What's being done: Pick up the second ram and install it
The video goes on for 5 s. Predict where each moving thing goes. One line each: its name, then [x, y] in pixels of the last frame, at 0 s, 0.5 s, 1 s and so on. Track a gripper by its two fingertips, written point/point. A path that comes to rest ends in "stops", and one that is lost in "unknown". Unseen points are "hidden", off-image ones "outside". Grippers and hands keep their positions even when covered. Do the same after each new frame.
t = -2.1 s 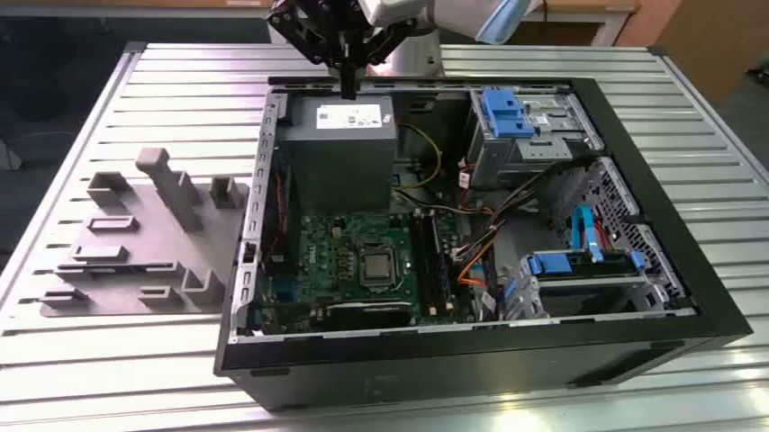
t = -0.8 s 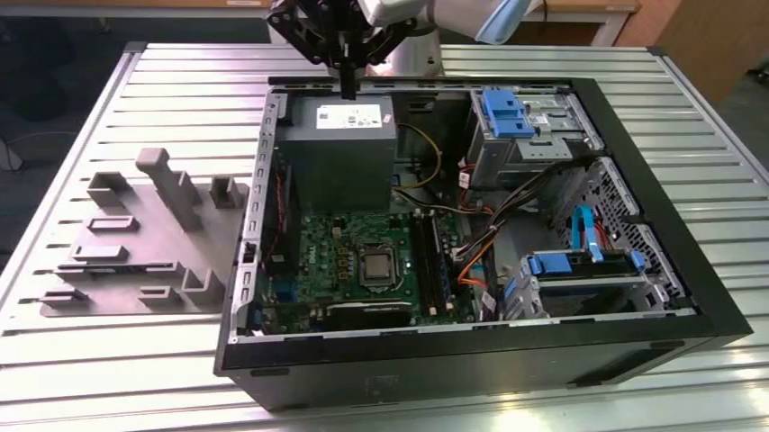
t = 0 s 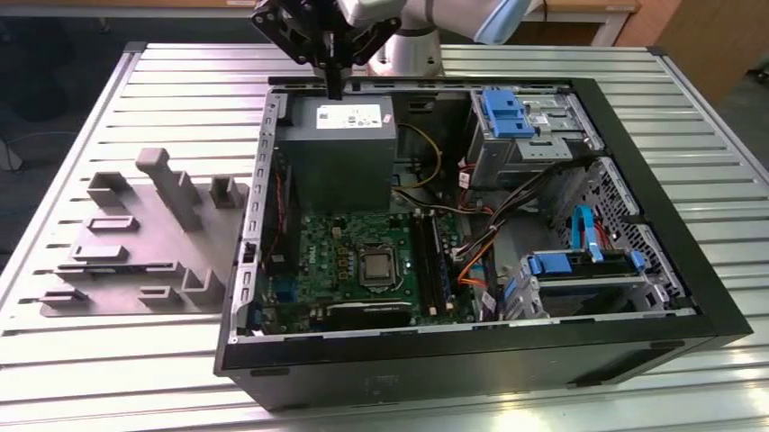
gripper: [340, 115]/[339, 115] [329, 115]/[329, 115] [319, 115]/[318, 115] [305, 116]/[305, 116] [289, 117]/[288, 117] [272, 117]/[271, 117] [258, 118]/[258, 118] [246, 118]/[245, 118] [236, 120]/[235, 120] [228, 123]/[227, 123] [220, 128]/[220, 128]

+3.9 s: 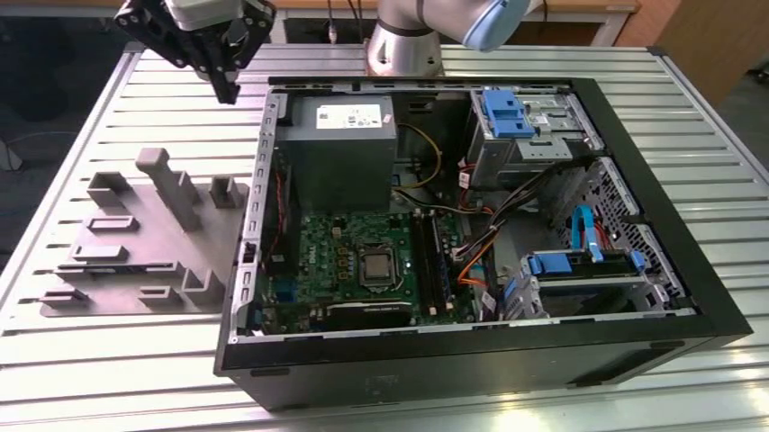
gripper: [238, 119]/[237, 119] [229, 122]/[229, 122] [222, 127]/[221, 127] [215, 132]/[215, 132] [209, 137]/[208, 137] [200, 142]/[200, 142] [190, 148]/[189, 148] [178, 153]/[177, 153] [166, 159]/[165, 159] [154, 165]/[154, 165] [144, 172]/[143, 172]

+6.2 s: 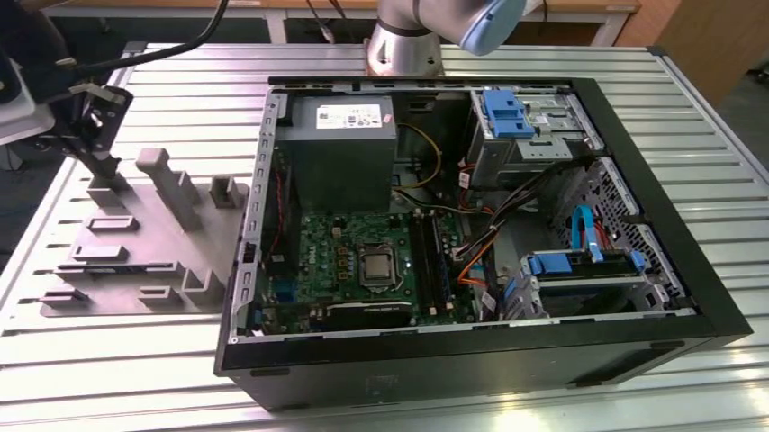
gripper: [123, 190]/[123, 190] [117, 197]/[116, 197] [113, 205]/[113, 205] [111, 212]/[111, 212] [110, 220]/[109, 220] [111, 227]/[110, 227] [112, 232]/[111, 232] [110, 236]/[109, 236] [108, 240]/[108, 240] [107, 244]/[107, 244] [107, 247]/[106, 247]

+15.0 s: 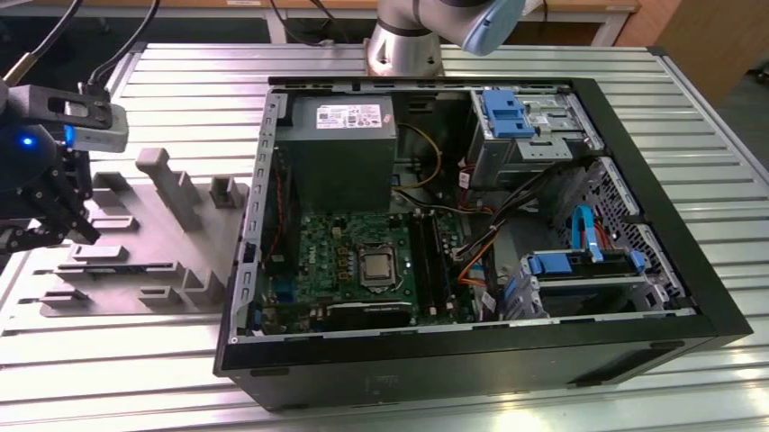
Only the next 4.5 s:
gripper: [101, 254]/[101, 255] [102, 255]/[102, 255] [104, 257]/[104, 258] [106, 260]/[106, 260] [104, 264]/[104, 264] [103, 267]/[102, 268] [106, 271]/[106, 271] [109, 274]/[109, 275] stops

